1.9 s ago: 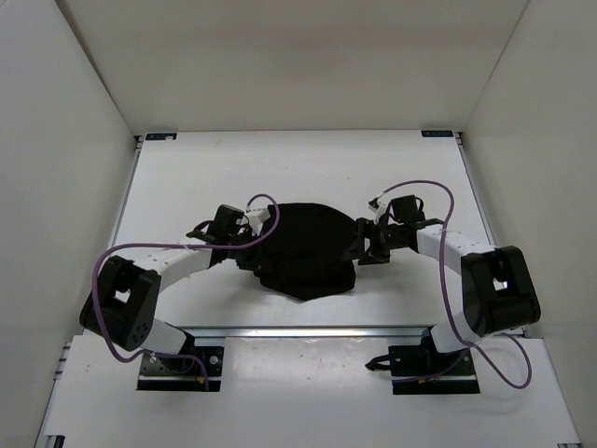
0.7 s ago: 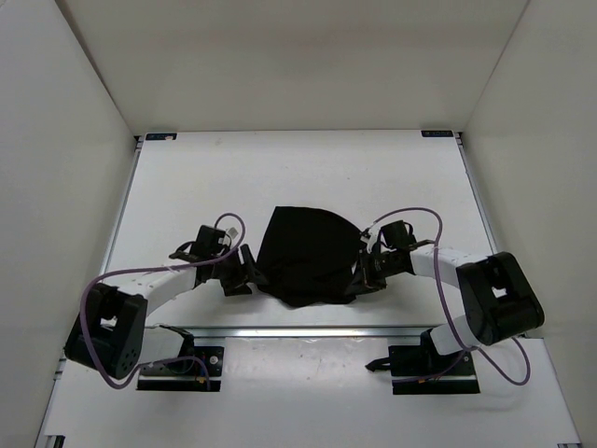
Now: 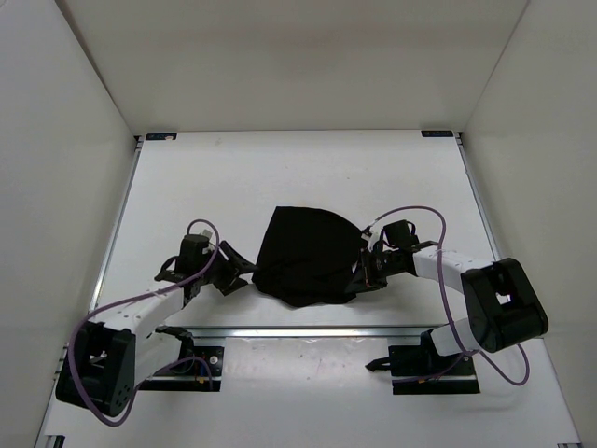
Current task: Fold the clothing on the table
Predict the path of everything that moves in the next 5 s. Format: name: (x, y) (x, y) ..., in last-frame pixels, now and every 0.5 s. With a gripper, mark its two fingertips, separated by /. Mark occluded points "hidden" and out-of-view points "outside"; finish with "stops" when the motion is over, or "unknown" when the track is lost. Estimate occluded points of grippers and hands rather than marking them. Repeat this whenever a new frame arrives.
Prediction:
black cloth garment: (309, 257) (308, 256) (311, 228) (311, 209) (314, 156) (315, 163) (310, 255) (310, 259) (308, 259) (308, 247) (314, 206)
robot's left gripper: (247, 282)/(259, 267) (259, 287)/(265, 280) (258, 241)/(258, 240) (265, 233)/(266, 233) (274, 127)/(275, 126) (272, 199)/(273, 199) (244, 282)/(269, 275) (263, 304)/(287, 292) (266, 307)/(280, 297) (261, 293)/(261, 293) (281, 181)/(283, 181)
robot's right gripper: (346, 291)/(346, 291) (346, 292)/(346, 292) (360, 238)/(360, 238) (362, 223)/(362, 223) (377, 105)/(377, 105) (379, 210)/(379, 210) (364, 277)/(364, 277) (354, 292)/(354, 292) (350, 299)/(350, 299) (354, 282)/(354, 282) (363, 163)/(363, 163)

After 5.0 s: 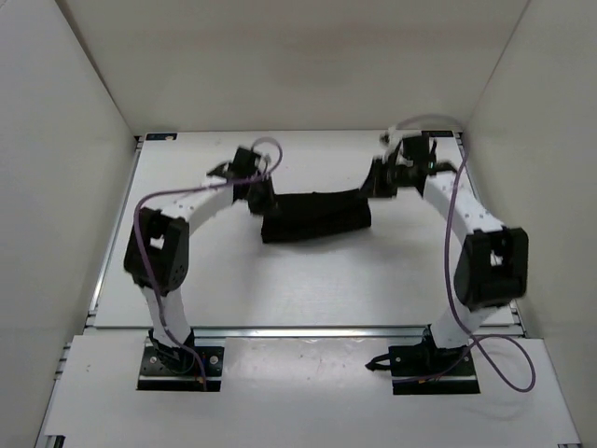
black cloth garment: (314, 216) (313, 108) (313, 248) (317, 245) (322, 244) (328, 244) (328, 244) (328, 244) (333, 238) stops
robot's left gripper: (279, 214)/(281, 213) (269, 126)/(270, 126) (258, 263)/(259, 263) (273, 222)/(275, 222) (272, 210)/(293, 210) (273, 192)/(295, 191) (287, 235)/(287, 235) (295, 227)/(295, 227) (305, 209)/(305, 209) (316, 188)/(328, 180) (296, 204)/(311, 196)
robot's right gripper: (357, 196)/(357, 196) (383, 135)/(383, 135) (363, 263)/(363, 263) (364, 254)/(364, 254) (370, 250)/(370, 250) (372, 236)/(382, 244) (366, 248)/(366, 248) (356, 262)/(356, 262) (359, 258)/(359, 258) (369, 247)/(369, 248) (382, 234)/(383, 235)

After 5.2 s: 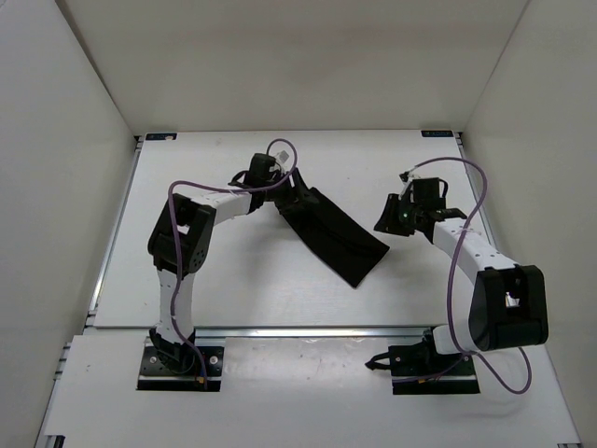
black cloth garment: (333, 237) (335, 238) (338, 236) (340, 227) (343, 218) (343, 216) (343, 215) (344, 213) (346, 210) (343, 212) (321, 242)
robot's left gripper: (302, 209)/(317, 201) (308, 209)/(314, 206) (328, 198)/(328, 198) (337, 181)/(349, 162) (315, 191)/(315, 190) (333, 212)/(333, 212) (323, 213)/(323, 213) (322, 214)/(322, 214) (321, 214)/(321, 214) (316, 218)/(316, 218) (304, 252)/(304, 252)
robot's right gripper: (376, 228)/(381, 229) (376, 227)/(381, 228) (382, 226)/(386, 226) (382, 231)/(390, 232) (375, 211)/(385, 210) (347, 206)/(347, 206) (336, 218)/(336, 218) (340, 222)/(340, 222) (360, 207)/(360, 207) (389, 186)/(389, 186) (380, 189)/(381, 189)

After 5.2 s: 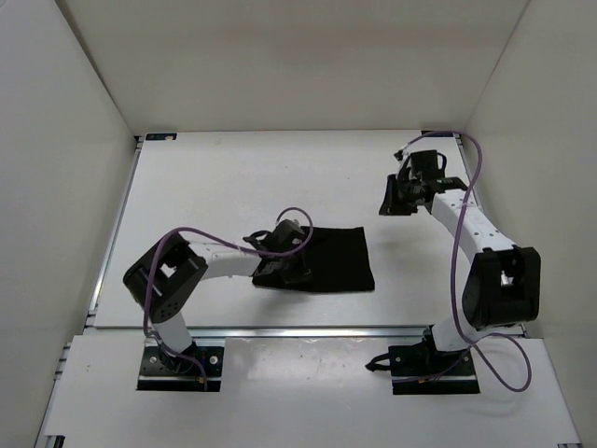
black cloth garment: (315, 260) (312, 262) (312, 262) (312, 262) (312, 261) (312, 261) (312, 261) (317, 251) (323, 242) (321, 247) (318, 251)
robot's left gripper: (311, 279)/(311, 279) (292, 253)/(303, 248) (262, 252)/(262, 252) (277, 250)/(277, 250) (279, 231)/(280, 230) (279, 218)/(280, 218) (258, 269)/(258, 269) (267, 264)/(267, 264) (293, 264)/(293, 264) stops
robot's right gripper: (380, 213)/(381, 213) (361, 259)/(378, 261) (356, 269)/(372, 273) (356, 275)/(364, 276) (355, 273)/(364, 275) (361, 270)/(375, 273) (359, 273)/(364, 273) (364, 265)/(364, 265) (341, 218)/(341, 218) (313, 248)/(313, 248) (296, 257)/(307, 254)

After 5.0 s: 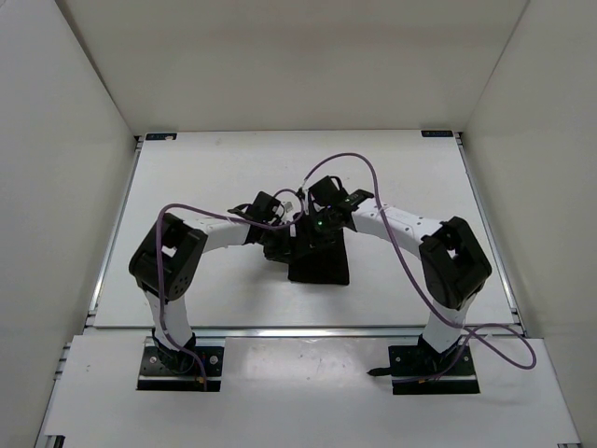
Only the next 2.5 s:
robot's left gripper: (296, 263)/(296, 263) (282, 249)/(284, 249) (291, 219)/(293, 219) (308, 234)/(309, 234) (305, 249)/(305, 249) (298, 240)/(301, 239)
robot's right gripper: (297, 257)/(306, 255) (327, 206)/(328, 206) (326, 259)/(326, 259) (314, 253)/(314, 253) (299, 268)/(299, 268) (317, 246)/(319, 246)

